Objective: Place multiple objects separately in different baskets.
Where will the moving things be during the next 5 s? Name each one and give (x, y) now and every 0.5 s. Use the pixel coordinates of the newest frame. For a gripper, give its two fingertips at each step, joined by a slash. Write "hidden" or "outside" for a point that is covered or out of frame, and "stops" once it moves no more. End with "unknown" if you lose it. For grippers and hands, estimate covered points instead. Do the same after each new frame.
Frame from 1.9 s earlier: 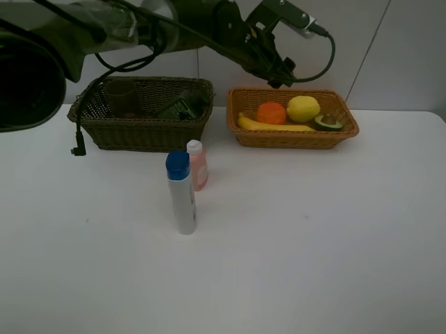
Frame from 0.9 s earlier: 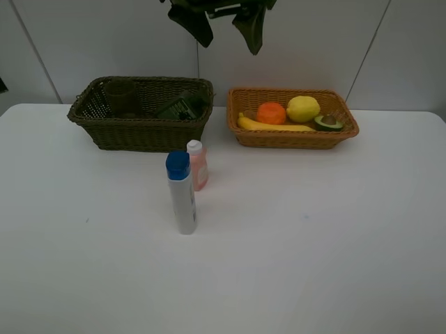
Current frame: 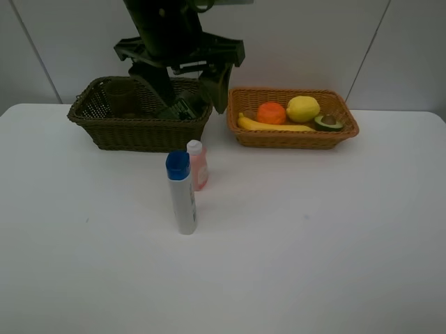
white bottle with blue cap: (182, 193) (182, 193) (182, 193) (182, 193) (182, 193) (180, 194) (177, 195) (170, 189) (159, 179) (153, 122) (145, 74)
robot gripper: (169, 105)/(221, 113) (147, 151)/(199, 162) (146, 173)/(196, 185) (151, 183)/(198, 196) (157, 186)/(202, 200) (161, 190)/(195, 200) (163, 193)/(187, 201) (154, 186)/(180, 196) (142, 175)/(170, 185) (132, 112)/(164, 128) (125, 62)/(153, 78)

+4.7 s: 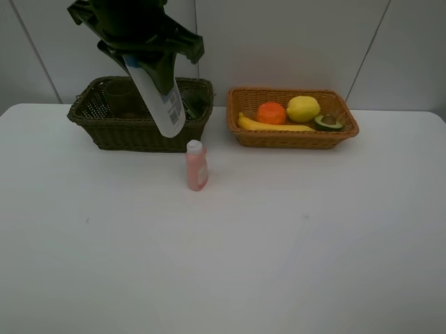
white bottle with blue cap: (154, 89) (138, 62) (135, 60) (140, 80) (139, 95) (140, 97) (142, 99) (150, 106) (153, 116) stops
dark translucent cup: (122, 99) (122, 99) (122, 99) (122, 99) (122, 99) (122, 99) (122, 99) (111, 98) stops
robot gripper: (130, 75)/(164, 95) (121, 51)/(144, 65) (125, 54)/(143, 65) (134, 80)/(148, 89) (134, 96)/(148, 105) (132, 94)/(149, 108) (131, 93)/(151, 110) (136, 92)/(156, 109) (136, 89)/(158, 106) (138, 78)/(158, 94) (153, 82)/(177, 101)

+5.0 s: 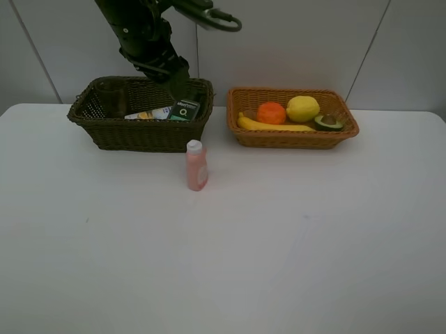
pink bottle with white cap: (197, 166) (197, 166) (197, 166) (197, 166) (197, 166) (197, 167) (199, 168) (201, 168) (196, 167) (197, 143) (178, 121)
robot gripper: (154, 82)/(178, 102) (173, 104)/(202, 120) (177, 125)/(207, 142) (176, 147)/(206, 165) (179, 159)/(207, 176) (183, 163)/(208, 179) (187, 165)/(207, 177) (190, 167)/(206, 176) (184, 165)/(200, 175) (185, 141)/(202, 152) (166, 118)/(184, 129)

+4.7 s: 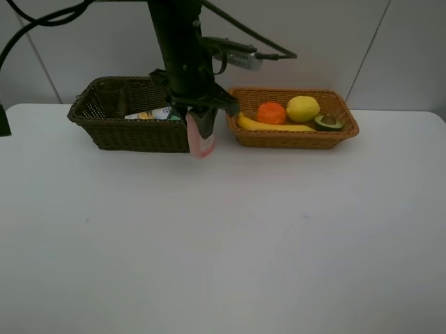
pink bottle with white cap: (200, 130) (166, 115) (132, 101) (103, 90) (94, 97) (101, 104) (103, 106) (107, 107) stops
robot gripper: (187, 127)/(206, 138) (154, 112)/(171, 124) (120, 97)/(137, 109) (91, 86)/(108, 98) (84, 93)/(100, 104) (90, 97)/(106, 109) (89, 96)/(108, 111) (83, 91)/(111, 113) (75, 81)/(107, 106) (66, 55)/(104, 82) outside

